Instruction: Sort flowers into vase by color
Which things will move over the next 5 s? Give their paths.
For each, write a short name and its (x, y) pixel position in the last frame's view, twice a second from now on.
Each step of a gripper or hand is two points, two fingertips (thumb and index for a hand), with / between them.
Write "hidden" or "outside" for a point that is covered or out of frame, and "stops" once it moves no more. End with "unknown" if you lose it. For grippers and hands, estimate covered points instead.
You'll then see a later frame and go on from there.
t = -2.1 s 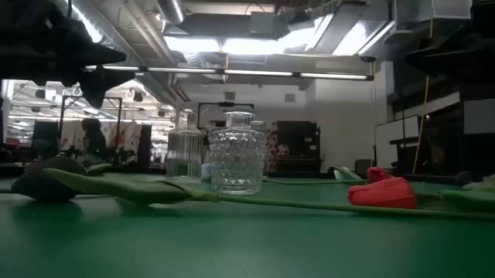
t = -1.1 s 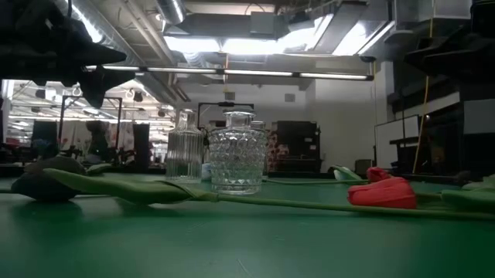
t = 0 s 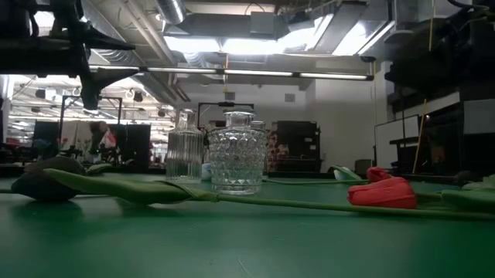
dark purple tulip: (96, 169) (96, 169) (96, 169) (96, 169) (96, 169) (96, 169) (99, 168) (121, 117) (156, 32) (192, 19) (228, 36)
robot's left gripper: (138, 70)/(136, 49) (132, 41)/(127, 19) (142, 19)/(148, 1) (99, 104)/(118, 107) (89, 142)/(109, 145) (87, 161)/(107, 161) (91, 178)/(102, 179) (140, 144)/(141, 144) (177, 41)/(177, 41) (199, 21)/(199, 21) (241, 33)/(242, 33)
robot's right gripper: (391, 66)/(386, 74) (390, 29)/(390, 37) outside (352, 17)/(357, 17) (347, 23)/(351, 23) (347, 23)/(351, 23) (347, 23)/(351, 23) (348, 27)/(352, 27) (350, 31)/(354, 29) (351, 35)/(357, 33) (343, 44)/(348, 41)

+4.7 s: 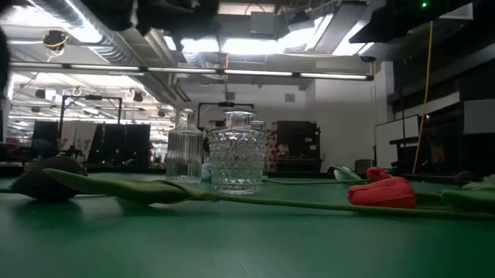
dark purple tulip: (207, 23) (242, 45) (247, 60) (251, 73) (251, 82) (246, 91) (241, 96) stops
robot's left gripper: (221, 28)/(221, 27) (247, 40)/(247, 40) (252, 49)/(253, 49) (258, 70)/(258, 69) (254, 84)/(262, 80) (239, 68)/(248, 64) (225, 64)/(233, 59) (194, 69)/(202, 62) (179, 76)/(187, 69) (178, 77)/(186, 70) (174, 80)/(182, 74)
robot's right gripper: (348, 39)/(354, 36) (342, 46)/(347, 42) (342, 45)/(347, 43) (342, 45)/(347, 43) (342, 45)/(347, 43) (327, 59)/(330, 56) (324, 82)/(326, 78) (337, 97)/(335, 95) (375, 107)/(366, 106) (382, 123)/(371, 121) (307, 142)/(305, 138)

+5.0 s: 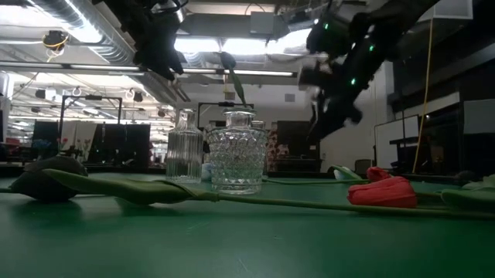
white tulip: (365, 177) (365, 177) (365, 177) (361, 177) (333, 167) (286, 100) (244, 19) (235, 15) (225, 11) stops
red tulip: (406, 181) (406, 181) (406, 181) (407, 182) (395, 176) (386, 177) (385, 185) stops
light blue tulip: (267, 178) (267, 178) (267, 178) (267, 178) (256, 177) (248, 177) stops
robot's left gripper: (174, 80)/(182, 74) (171, 82)/(179, 76) (171, 82)/(179, 76) (171, 82)/(179, 76) (171, 82)/(179, 76) (171, 82)/(179, 76) (166, 83)/(175, 80) (155, 70)/(166, 67) (129, 30)/(141, 22) (118, 19)/(130, 9) (118, 18)/(130, 8)
robot's right gripper: (307, 142)/(305, 138) (329, 147)/(335, 146) (355, 157)/(362, 155) (361, 176)/(368, 175) (360, 181)/(360, 181) (278, 113)/(278, 113) (247, 13)/(247, 13) outside outside stops

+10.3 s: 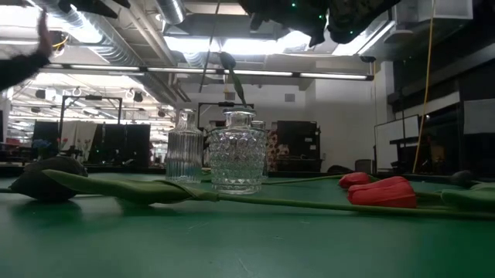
white tulip: (215, 20) (210, 23) (203, 31) (201, 40) (199, 50) (199, 62) (206, 71) stops
human hand: (39, 29)/(44, 10) (94, 83)/(107, 80) outside outside outside outside outside outside outside outside outside
robot's left gripper: (119, 18)/(130, 9) (119, 18)/(130, 9) (119, 18)/(130, 9) (119, 18)/(130, 9) (120, 21)/(132, 12) (124, 25)/(136, 16) (131, 33)/(143, 25) (143, 23)/(152, 14) (144, 22)/(153, 13) (157, 6)/outside outside
robot's right gripper: outside outside outside (211, 6)/(211, 6) (206, 22)/(206, 22) (203, 38)/(202, 40) (211, 30)/(205, 43) outside/(216, 1) outside outside outside

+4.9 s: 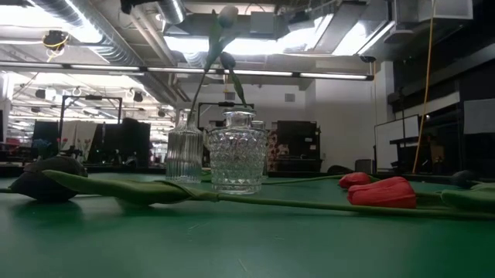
robot's left gripper: outside outside outside outside outside (183, 4)/outside (180, 5)/outside (174, 15)/outside (172, 16)/outside (172, 18)/outside (165, 26)/(163, 6)
robot's right gripper: outside outside outside outside outside outside (316, 7)/(317, 11) (352, 63)/(349, 67) (381, 105)/(357, 111) (394, 155)/(366, 154) (379, 154)/(353, 153)

